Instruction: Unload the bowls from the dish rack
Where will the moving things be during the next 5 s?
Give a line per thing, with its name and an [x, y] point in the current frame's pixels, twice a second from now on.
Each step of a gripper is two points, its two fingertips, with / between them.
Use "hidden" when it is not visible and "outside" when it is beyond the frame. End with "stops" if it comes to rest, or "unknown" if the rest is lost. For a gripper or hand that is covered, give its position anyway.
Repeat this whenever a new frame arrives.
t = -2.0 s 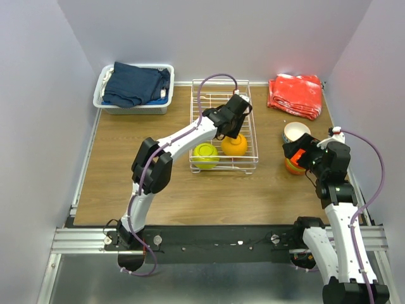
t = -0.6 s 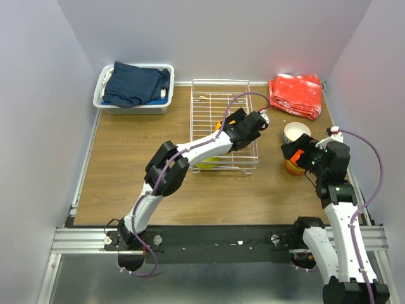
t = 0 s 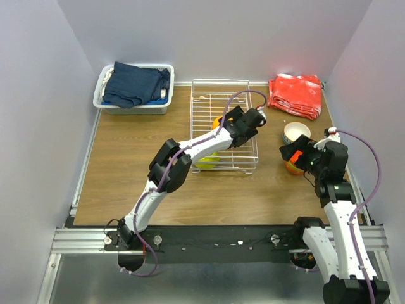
orange bowl: [223, 126] [221, 127] [208, 120] [208, 120] [208, 120] [206, 121] [204, 119] stops
robot's left gripper: [223, 121]/[234, 136] [221, 122]/[232, 136] [207, 115]/[219, 129] [210, 112]/[224, 124] [211, 114]/[225, 125] [209, 115]/[221, 127] [205, 115]/[215, 128] [206, 117]/[212, 129] [206, 114]/[211, 129] stops

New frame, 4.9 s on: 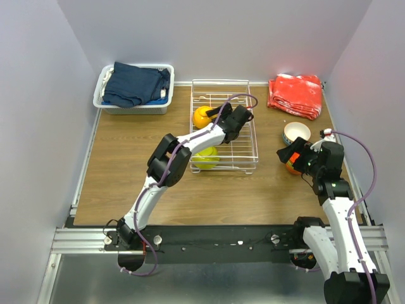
orange bowl: [204, 117] [205, 119] [210, 118] [209, 117] [217, 119] [227, 124] [231, 129] [265, 128] [293, 145] [302, 153] [302, 154]
robot's left gripper: [207, 113]/[214, 128] [209, 116]/[215, 129] [211, 115]/[220, 126] [201, 110]/[216, 115] [209, 118]/[223, 118] [216, 123]/[226, 121] [213, 129]/[224, 128] [163, 130]/[185, 131] [147, 143]/[170, 147] [145, 144]/[168, 148] [157, 145]/[179, 151]
robot's right gripper: [278, 151]/[295, 159] [277, 151]/[294, 159] [272, 147]/[287, 152] [262, 138]/[273, 143] [246, 131]/[253, 136] [231, 127]/[236, 131] [234, 131]/[234, 131] [276, 130]/[276, 130] [317, 153]/[317, 153] [308, 163]/[317, 169] [309, 144]/[328, 158]

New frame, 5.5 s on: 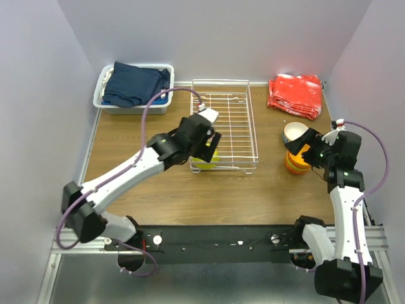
lime green bowl: [205, 156] [205, 156] [205, 156] [205, 147] [206, 156] [206, 156] [206, 156] [206, 157] stops
robot's left gripper: [188, 140]/[209, 150] [206, 144]/[220, 152] [210, 147]/[216, 150] [208, 133]/[213, 135] [200, 135]/[214, 140] [201, 141]/[220, 150] [208, 139]/[226, 151] [206, 143]/[222, 155] [182, 113]/[206, 120] [147, 133]/[171, 136] [140, 130]/[165, 133]
robot's right gripper: [287, 144]/[302, 152] [279, 144]/[295, 149] [278, 145]/[295, 149] [278, 145]/[295, 149] [279, 145]/[296, 149] [279, 145]/[296, 149] [277, 146]/[294, 151] [275, 146]/[291, 151] [256, 134]/[269, 139] [220, 144]/[233, 152] [212, 151]/[224, 160]

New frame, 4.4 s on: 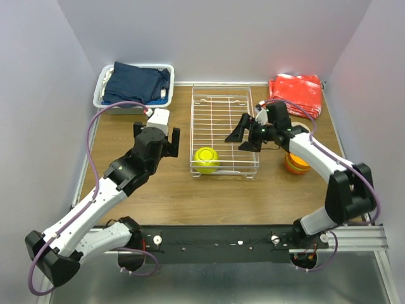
lime green bowl: [206, 160] [206, 160] [206, 160] [206, 160] [208, 153] [218, 142] [226, 134] [222, 136] [220, 135] [216, 133] [213, 132]
robot's left gripper: [150, 135]/[174, 139] [141, 131]/[166, 133] [139, 130]/[164, 132] [139, 130]/[164, 132] [140, 130]/[165, 132] [145, 131]/[169, 134] [153, 132]/[176, 136] [166, 123]/[188, 125] [176, 125]/[197, 126] [188, 122]/[207, 121] [190, 121]/[208, 120]
robot's right gripper: [225, 140]/[238, 148] [213, 150]/[225, 160] [209, 151]/[220, 160] [209, 153]/[217, 160] [210, 152]/[218, 158] [219, 138]/[230, 139] [225, 134]/[238, 125] [221, 148]/[231, 136] [217, 144]/[225, 135] [211, 145]/[214, 138] [209, 144]/[210, 137]

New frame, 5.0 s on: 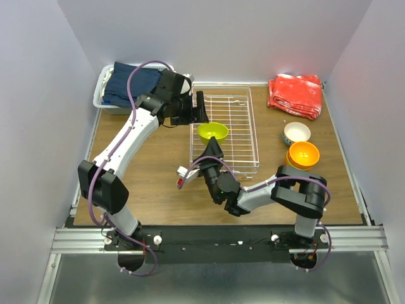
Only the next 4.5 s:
lime green bowl: [213, 132] [213, 132] [210, 133] [208, 114] [184, 112] [163, 132] [158, 144] [158, 146] stops
robot's left gripper: [189, 122]/[208, 121] [194, 132]/[204, 131] [200, 133]/[200, 133] [198, 108]/[198, 108] [172, 113]/[172, 113] [150, 136]/[150, 136] [147, 148]/[147, 148] [136, 153]/[150, 143] [103, 135]/[127, 127] [74, 160]/[102, 152]
robot's right gripper: [209, 144]/[210, 137] [209, 144]/[210, 137] [206, 145]/[205, 138] [217, 136]/[230, 124] [216, 143]/[239, 130] [237, 145]/[261, 140] [259, 144]/[283, 146] [275, 143]/[297, 149] [306, 130]/[329, 142] [331, 143]/[356, 156]

